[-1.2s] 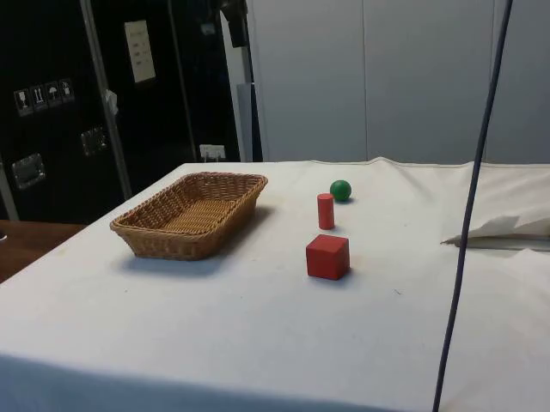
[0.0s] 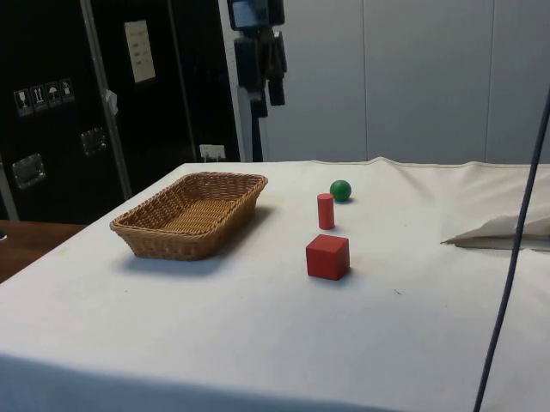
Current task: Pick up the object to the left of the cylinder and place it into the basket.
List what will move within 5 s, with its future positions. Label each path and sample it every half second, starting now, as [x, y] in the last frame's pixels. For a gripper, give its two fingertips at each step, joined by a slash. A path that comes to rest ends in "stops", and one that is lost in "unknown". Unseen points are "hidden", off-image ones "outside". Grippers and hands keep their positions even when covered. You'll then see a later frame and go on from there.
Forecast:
red cube: [327, 257] [327, 257] [327, 257] [327, 257] [327, 257] [327, 257] [327, 257] [327, 257] [330, 251] [325, 237] [316, 208]
robot gripper: [260, 116]/[278, 104] [279, 143]/[294, 127] [296, 172]/[310, 153] [307, 195]/[321, 173] [313, 216]/[330, 193] [315, 234]/[334, 209] [316, 250]/[338, 224] [318, 267]/[341, 239] [322, 264]/[338, 242] [317, 249]/[332, 228] [308, 220]/[323, 199]

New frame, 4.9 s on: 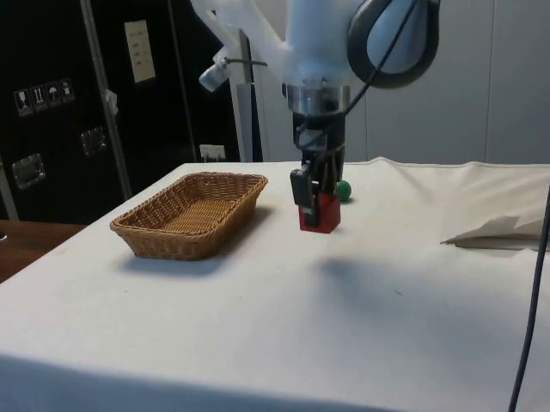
red cube: [319, 212] [305, 190] [283, 166] [260, 144] [236, 141] [220, 153] [204, 165] [200, 182] [201, 196] [201, 208] [201, 213]
robot gripper: [311, 224]/[326, 203] [297, 203]/[312, 182] [274, 177]/[291, 158] [250, 156]/[269, 138] [225, 152]/[244, 135] [209, 165]/[228, 147] [194, 178]/[212, 159] [190, 193]/[209, 175] [191, 208]/[211, 189] [186, 210]/[214, 191] [182, 200]/[213, 181]

